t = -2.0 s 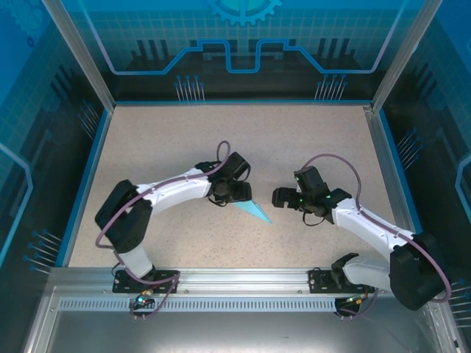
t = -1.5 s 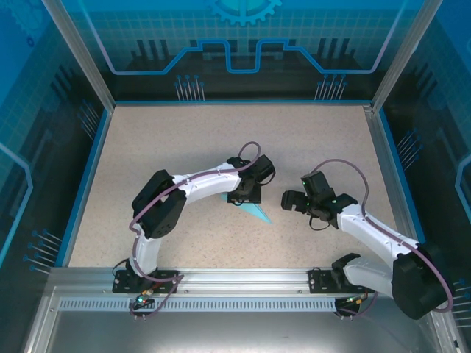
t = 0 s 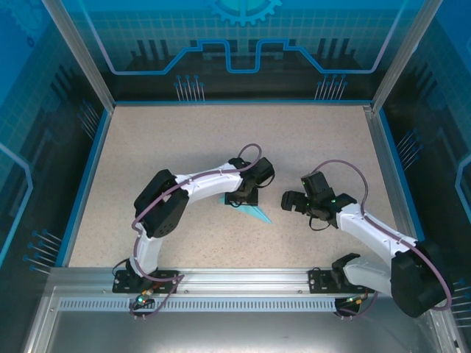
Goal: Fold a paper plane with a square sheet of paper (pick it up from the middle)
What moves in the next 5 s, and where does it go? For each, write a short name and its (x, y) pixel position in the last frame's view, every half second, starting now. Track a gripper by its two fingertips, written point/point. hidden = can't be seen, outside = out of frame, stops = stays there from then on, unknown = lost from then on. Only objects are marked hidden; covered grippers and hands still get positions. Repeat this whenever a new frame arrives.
light blue paper plane: (246, 204) (246, 204) (246, 204) (253, 195) (260, 196) (257, 202) (252, 206) stops
robot's left gripper: (232, 201)/(248, 202) (230, 204)/(242, 204) (234, 207)/(237, 207) (241, 191)/(241, 191) (252, 187)/(252, 187) (246, 197)/(246, 197) (241, 202)/(242, 202) stops
robot's right gripper: (287, 201)/(311, 206) (287, 202)/(311, 207) (287, 203)/(311, 208) (285, 202)/(308, 207) (280, 194)/(298, 199) (261, 205)/(272, 206) (249, 206)/(260, 205) (250, 205)/(262, 204) (250, 217)/(262, 215) (249, 218)/(260, 216) (246, 216)/(257, 214)

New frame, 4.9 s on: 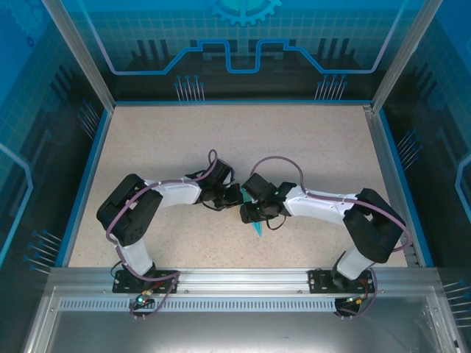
light blue paper plane: (251, 206) (251, 206) (250, 206) (249, 202) (249, 193) (249, 183) (249, 177) stops
robot's left gripper: (241, 202)/(242, 202) (241, 202)/(241, 202) (220, 195)/(231, 191) (194, 204)/(214, 193) (187, 205)/(210, 193) (185, 207)/(208, 195) (184, 206)/(207, 195) (180, 199)/(205, 189) (153, 173)/(180, 164) (136, 180)/(162, 173) (149, 169)/(173, 167)
robot's right gripper: (246, 216)/(257, 214) (253, 214)/(257, 213) (253, 212)/(257, 212) (250, 214)/(255, 213) (253, 212)/(255, 212) (249, 187)/(250, 187) (250, 186)/(254, 186) (244, 177)/(258, 176) (292, 149)/(321, 153) (324, 178)/(351, 182) (310, 164)/(336, 163)

